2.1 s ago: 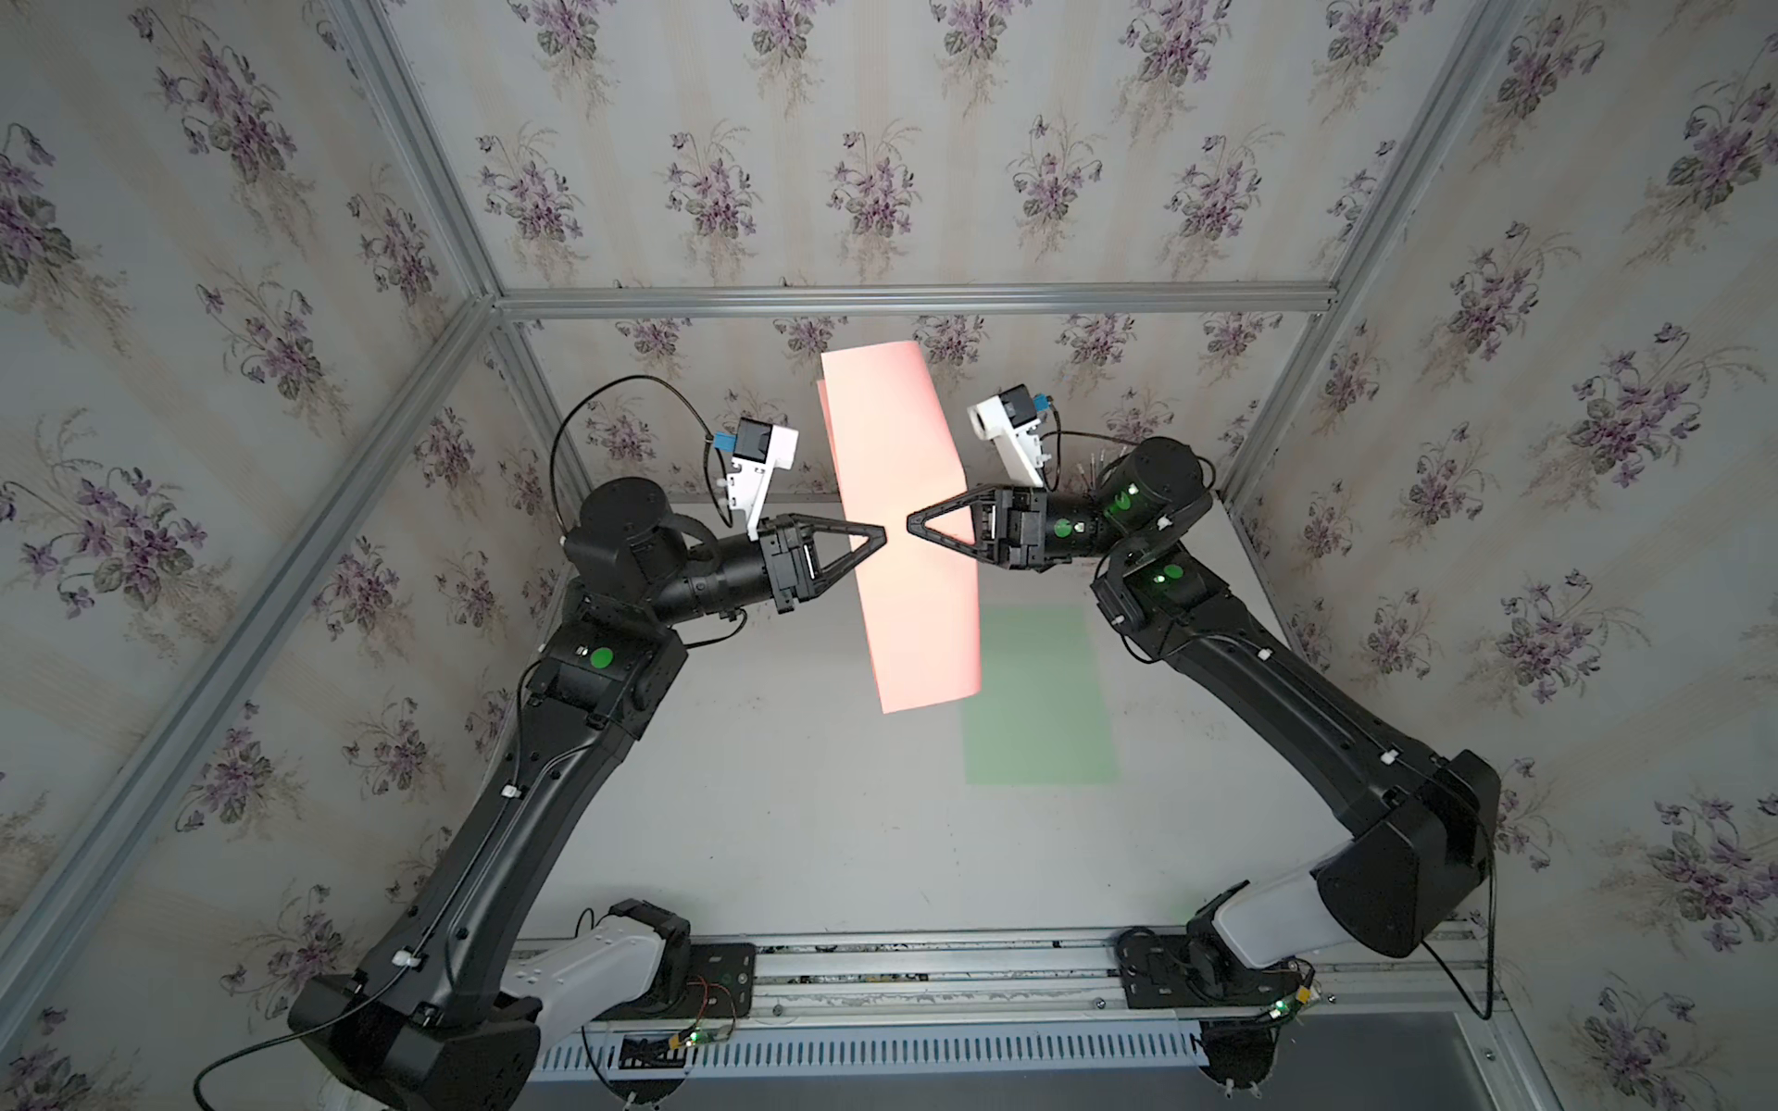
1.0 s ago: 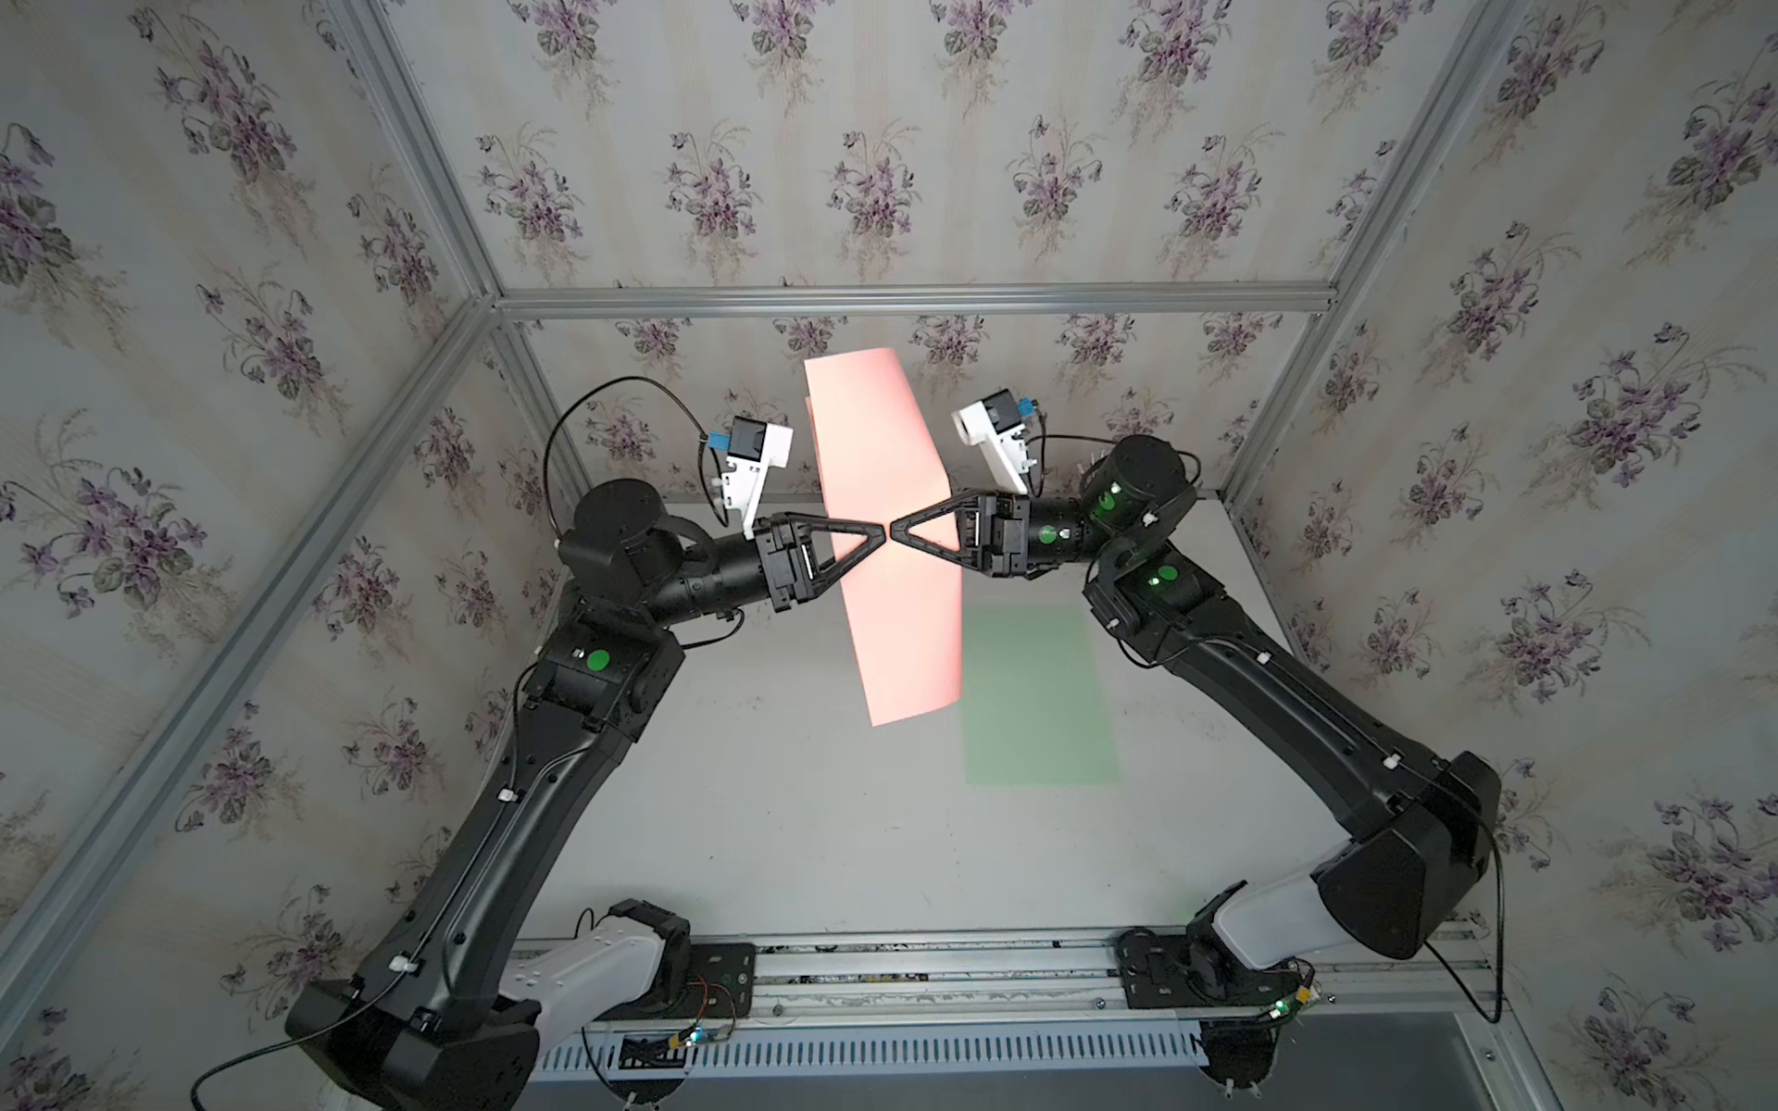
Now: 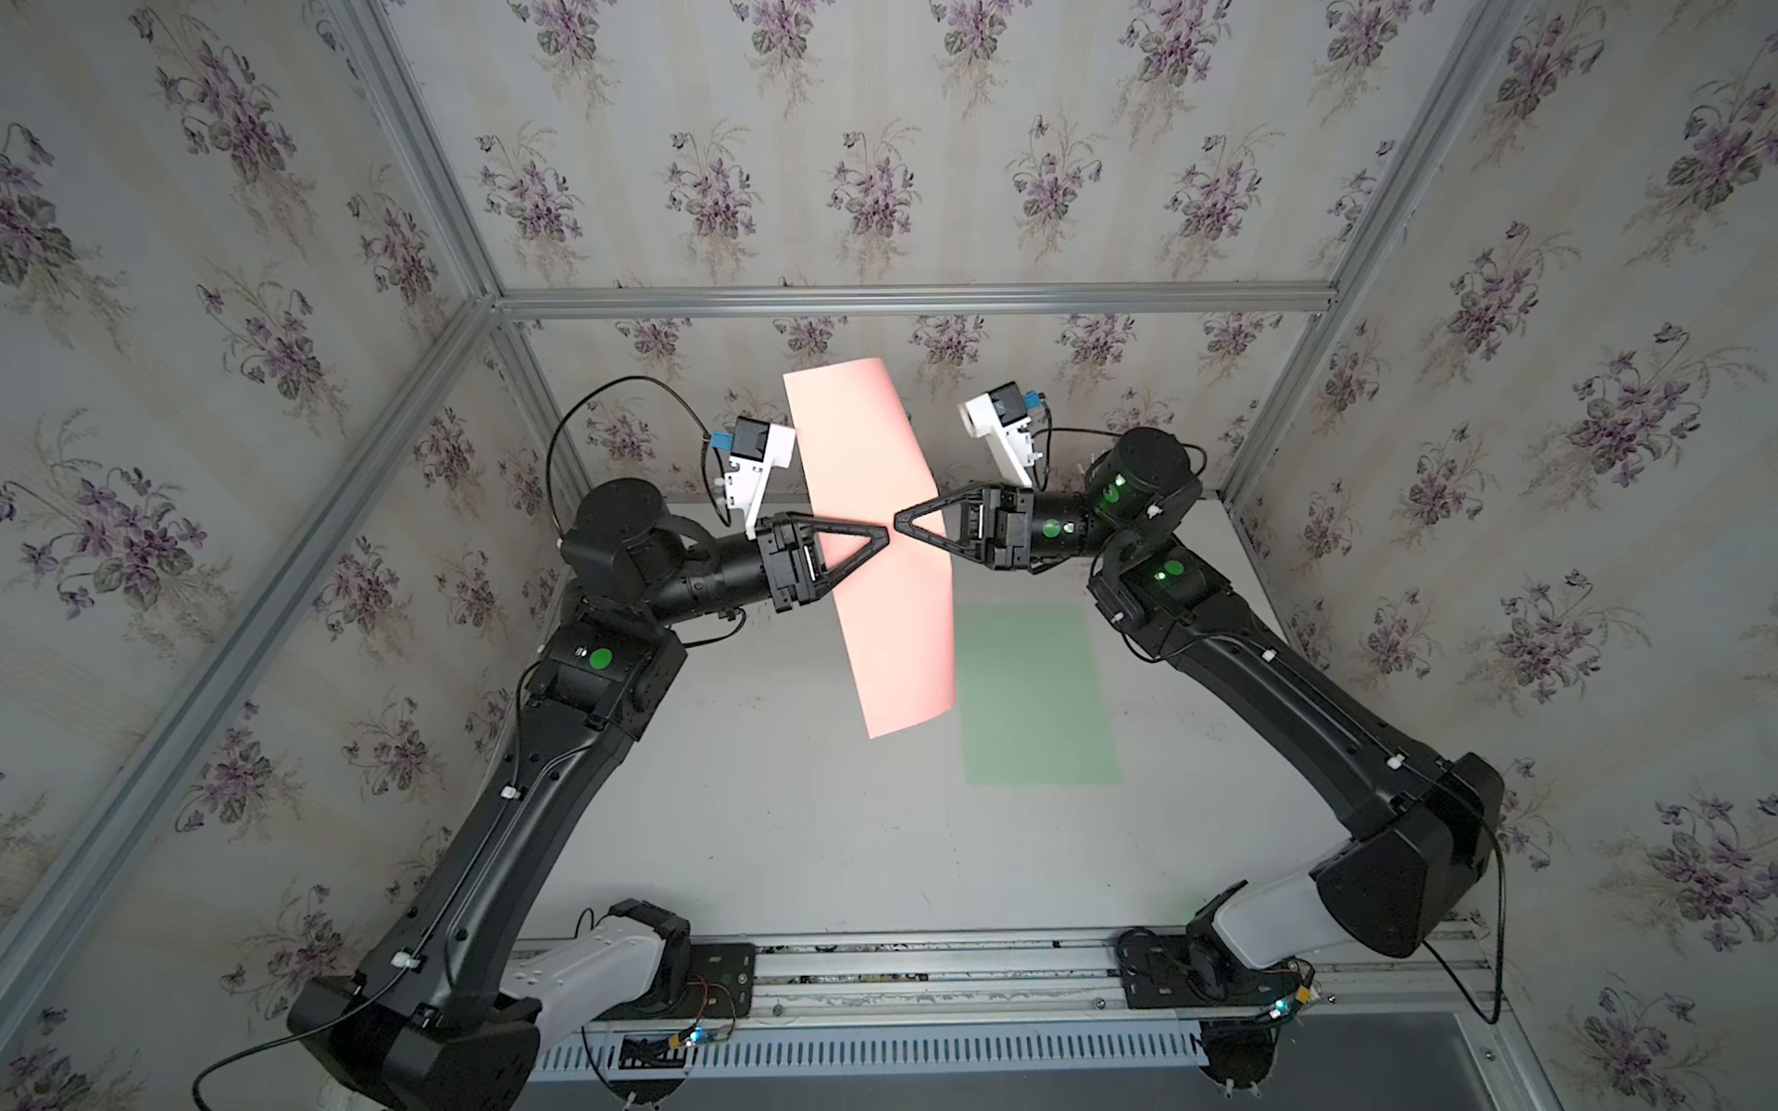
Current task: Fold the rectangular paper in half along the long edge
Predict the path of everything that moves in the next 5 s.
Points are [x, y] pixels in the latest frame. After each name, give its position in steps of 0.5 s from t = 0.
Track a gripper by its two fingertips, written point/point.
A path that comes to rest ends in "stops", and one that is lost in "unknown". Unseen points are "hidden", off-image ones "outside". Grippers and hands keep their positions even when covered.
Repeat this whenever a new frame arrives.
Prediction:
pink paper sheet: [878, 542] [875, 541] [874, 537] [885, 542] [898, 544] [912, 553] [921, 560] [923, 556] [924, 534] [924, 517] [920, 509]
robot's left gripper: [877, 529]/[884, 534] [879, 530]/[881, 532] [879, 531]/[880, 532] [890, 537]/[891, 538] [900, 541]/[901, 541] [915, 550]/[915, 551] [921, 564]/[921, 565] [923, 570]/[923, 571] [925, 532]/[925, 533] [923, 520]/[923, 521] [924, 508]/[925, 509]
robot's right gripper: [896, 521]/[895, 521] [894, 521]/[893, 520] [895, 516]/[895, 516] [913, 500]/[908, 497] [932, 482]/[926, 477] [959, 442]/[959, 442] [974, 411]/[974, 411] [980, 402]/[977, 400] [987, 483]/[976, 475] [968, 517]/[967, 516] [975, 544]/[973, 541]

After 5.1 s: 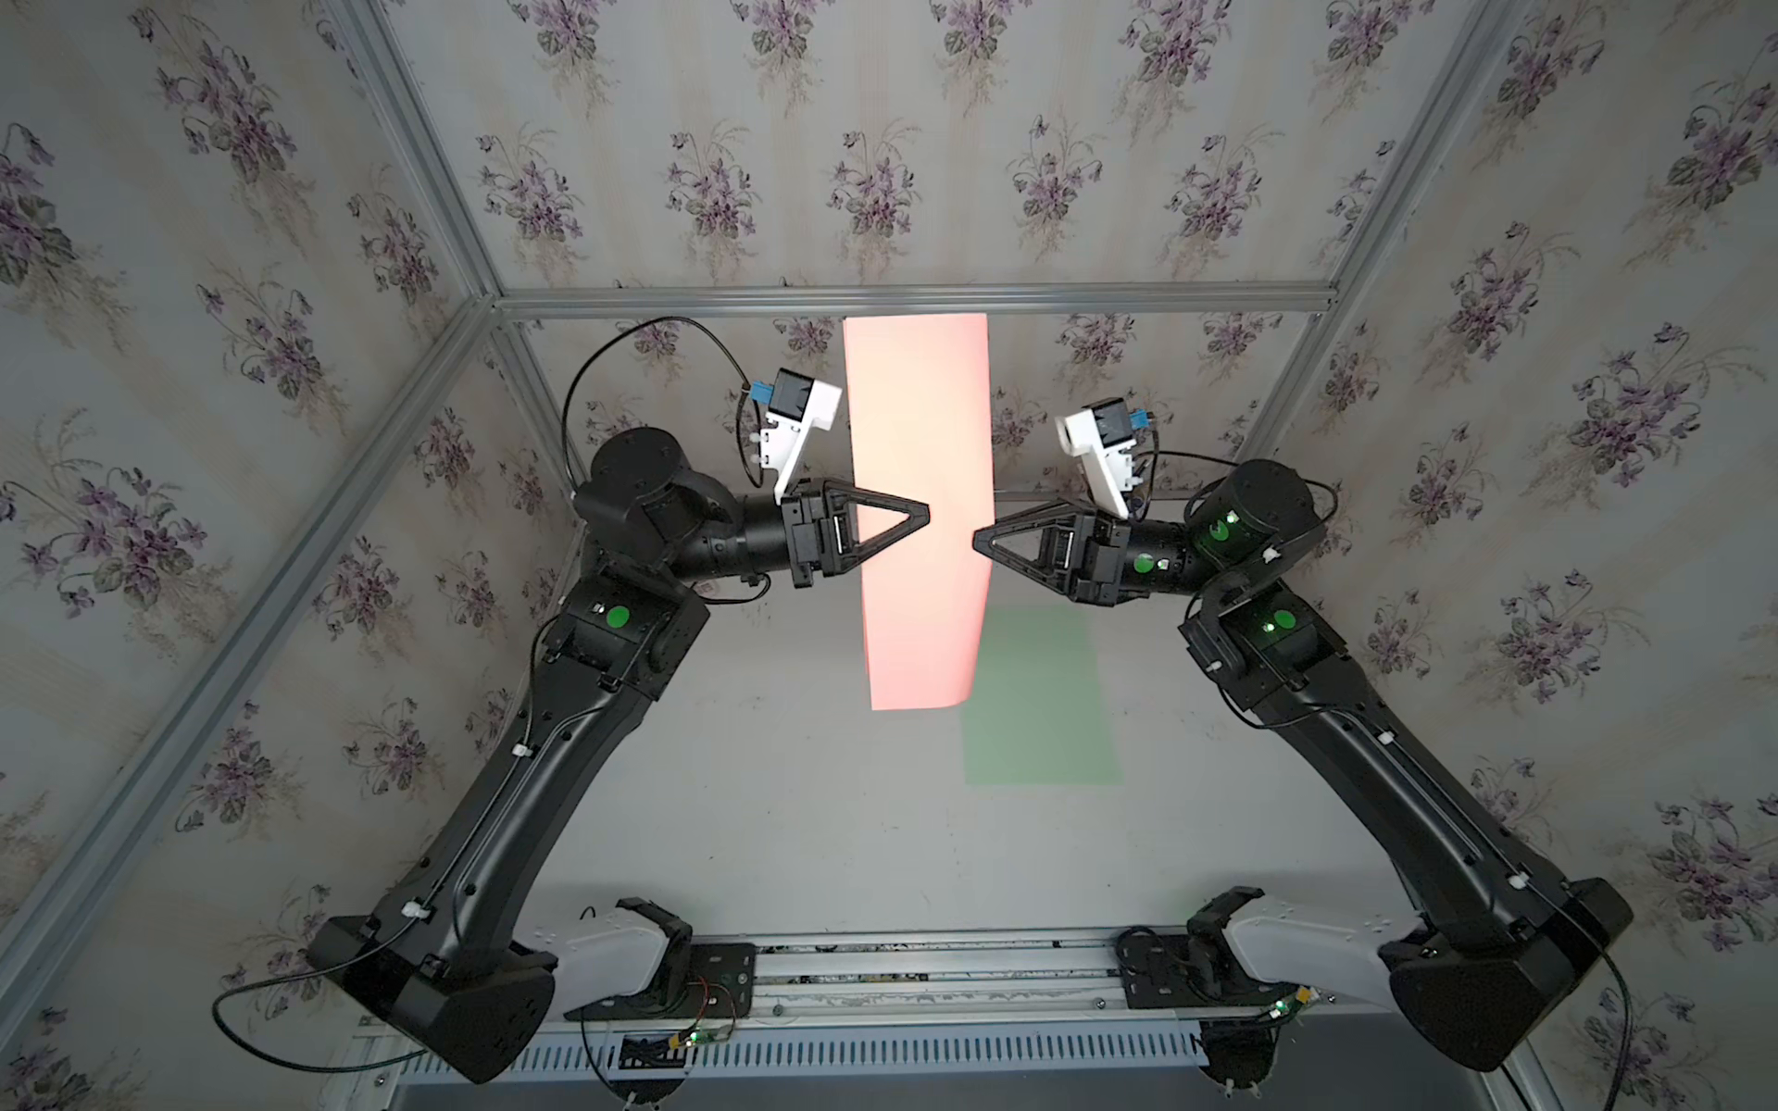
pink paper sheet: [920, 508] [922, 510] [924, 511] [927, 509] [931, 499] [933, 487] [933, 482] [909, 499] [800, 612] [789, 681] [799, 696]
robot's left gripper: [924, 510]/[925, 511] [925, 504]/[926, 505] [926, 499]/[926, 499] [926, 498]/[927, 499] [930, 486]/[931, 487] [933, 481]/[933, 481] [936, 476]/[936, 477] [856, 534]/[859, 534] [778, 616]/[780, 617] [796, 669]/[812, 678] [844, 673]/[888, 678]
robot's right gripper: [975, 539]/[972, 535] [975, 561]/[973, 557] [979, 581]/[977, 579] [984, 609]/[984, 609] [993, 638]/[992, 636] [999, 660]/[996, 654] [998, 669]/[998, 668] [1026, 584]/[1062, 588] [1065, 612]/[1109, 622] [1089, 635]/[1134, 646] [1121, 650]/[1165, 665]

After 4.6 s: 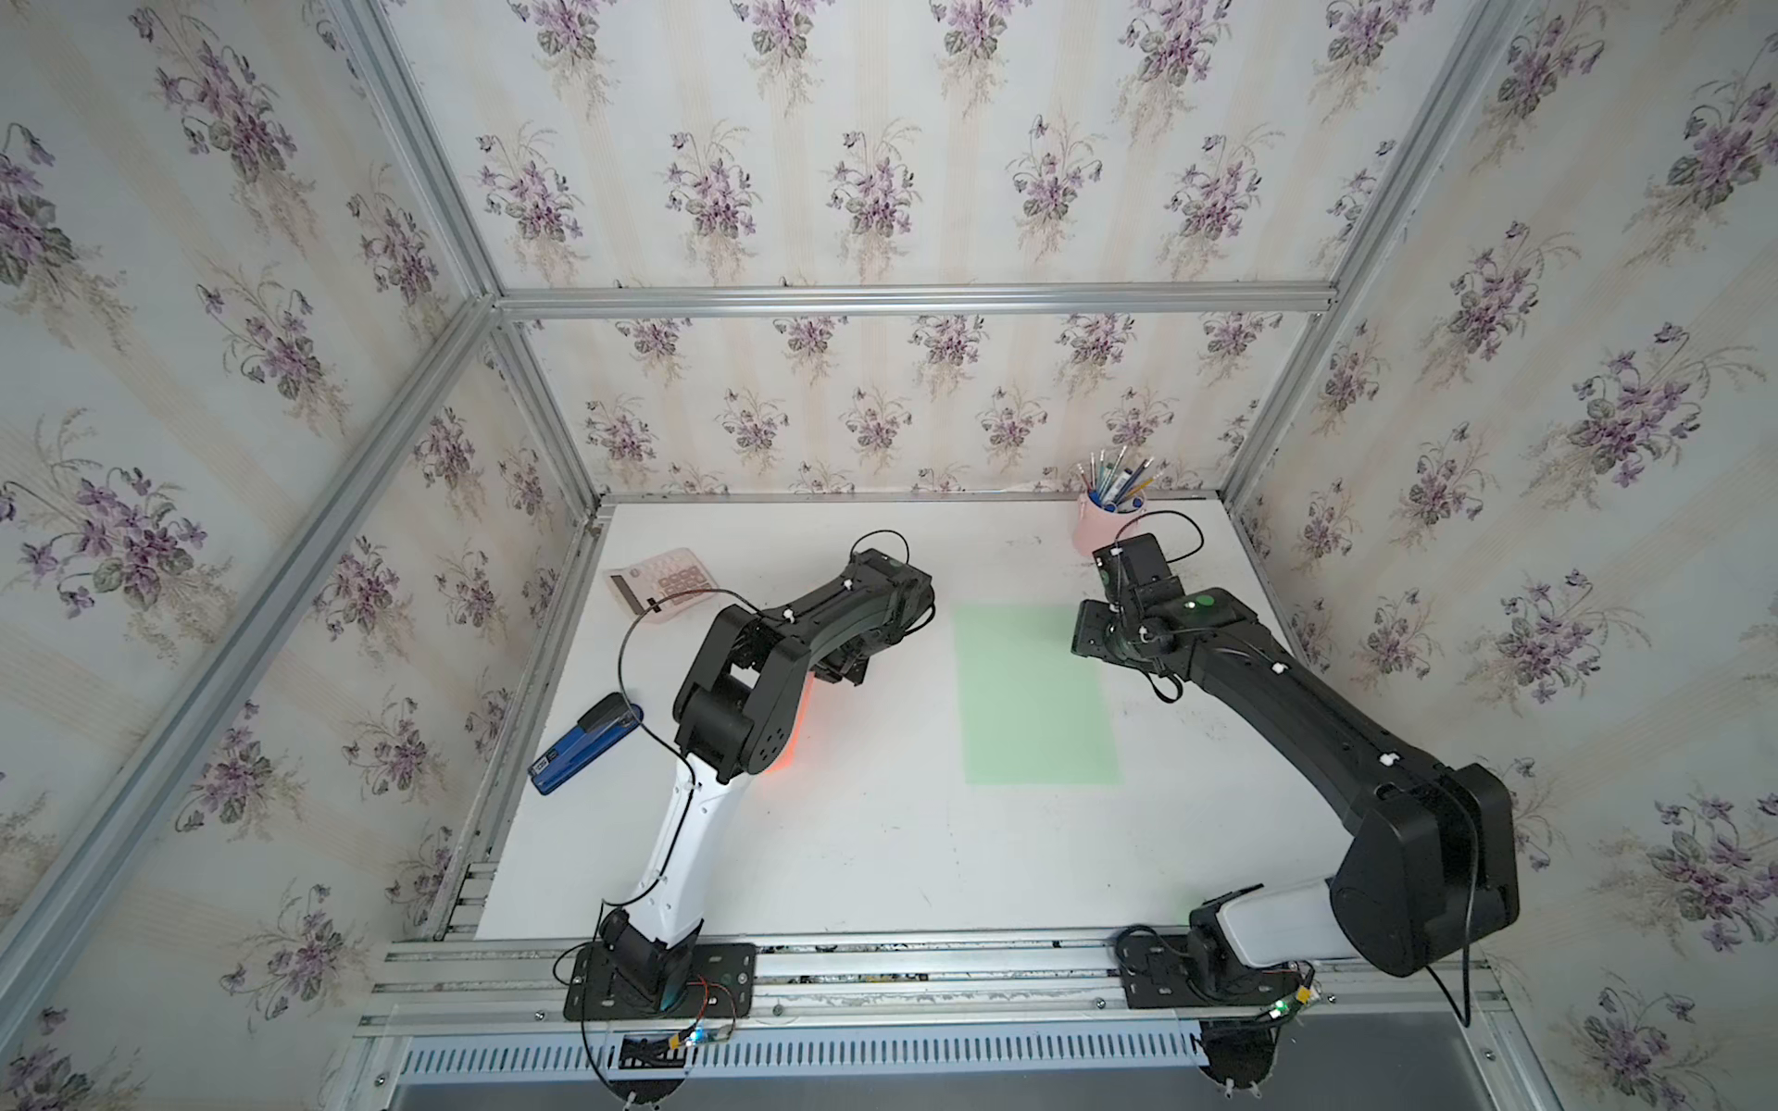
robot's left gripper: [794, 666]/[802, 670] [826, 672]/[870, 680] [942, 673]/[944, 673] [954, 687]/[955, 687] [945, 688]/[946, 688] [951, 686]/[953, 685] [942, 695]/[944, 694] stops
robot's right gripper: [1083, 632]/[1128, 643] [1125, 645]/[1170, 661] [1116, 669]/[1117, 669] [1103, 675]/[1125, 684] [1082, 664]/[1104, 674] [1073, 659]/[1097, 670] [1063, 665]/[1087, 676] [1056, 673]/[1081, 683] [1050, 676]/[1081, 689] [1041, 677]/[1071, 689] [1028, 681]/[1056, 696]

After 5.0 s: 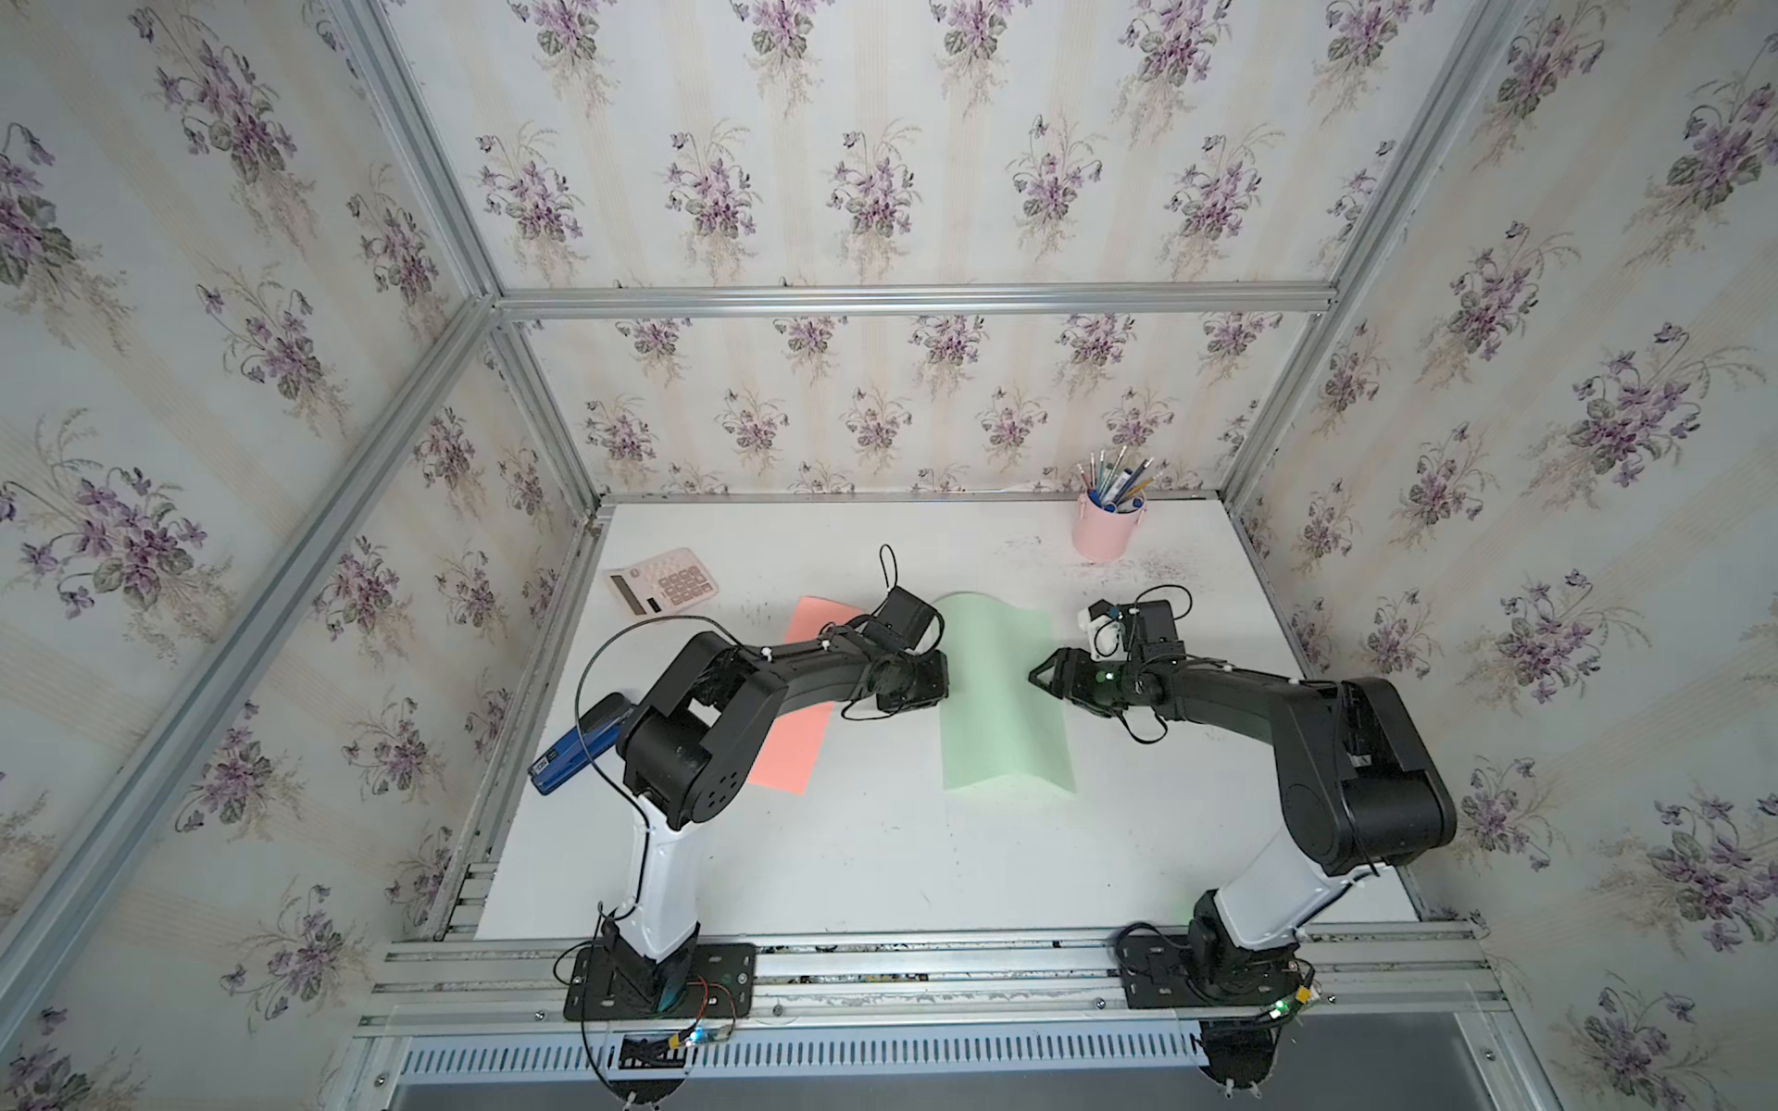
green paper sheet: [1003, 692] [998, 692] [1011, 696] [1016, 688] [1007, 682] [990, 680] [973, 678] stops
robot's left gripper: [939, 695]/[941, 694] [937, 695]/[939, 695] [937, 695]/[938, 695] [933, 695]/[935, 694] [924, 693]/[925, 692] [923, 692]/[925, 691] [923, 692]/[925, 691] [923, 691]/[925, 691] [923, 691]/[925, 691] [923, 691]/[925, 691] [732, 638]/[760, 626]
robot's right gripper: [1032, 681]/[1060, 694] [1026, 679]/[1051, 698] [1019, 668]/[1040, 689] [1062, 636]/[1095, 656] [1064, 676]/[1100, 694] [1055, 632]/[1091, 649] [1043, 650]/[1077, 666] [1019, 656]/[1050, 671] stops

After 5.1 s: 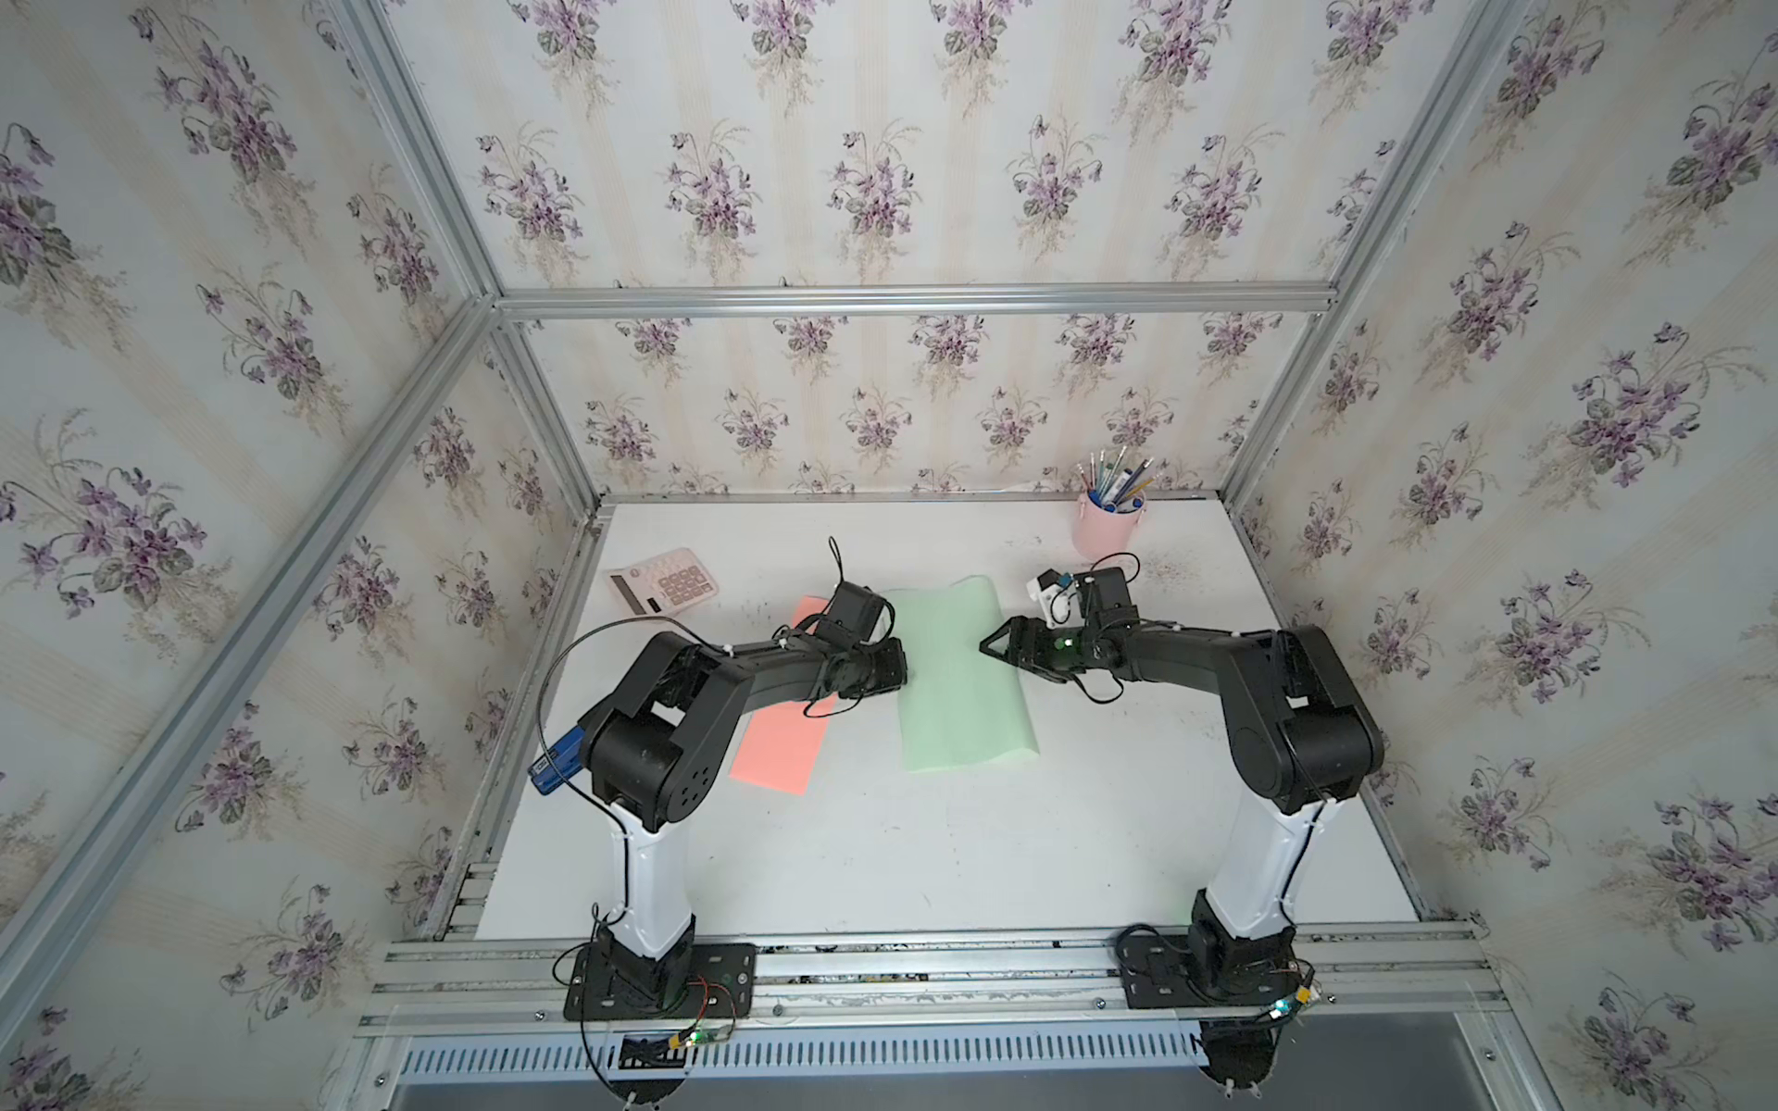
green paper sheet: [961, 675] [959, 671] [956, 668] [952, 665] [947, 664] [944, 664] [944, 666] [944, 652] [944, 564] [944, 486] [937, 486]
robot's left gripper: [897, 679]/[905, 677] [900, 679]/[908, 678] [902, 679]/[911, 677] [904, 679]/[912, 677] [904, 679]/[913, 678] [904, 681]/[913, 679] [894, 687]/[915, 683] [840, 599]/[861, 591] [833, 536]/[849, 527] [903, 538]/[917, 534] [927, 561]/[944, 558]
robot's right gripper: [982, 651]/[1013, 665] [979, 652]/[1010, 665] [964, 657]/[993, 670] [948, 658]/[975, 671] [935, 660]/[961, 673] [938, 675]/[951, 681] [942, 691]/[948, 697] [937, 628]/[938, 635] [953, 505]/[944, 512] [941, 485]/[932, 494] [932, 475]/[926, 484]

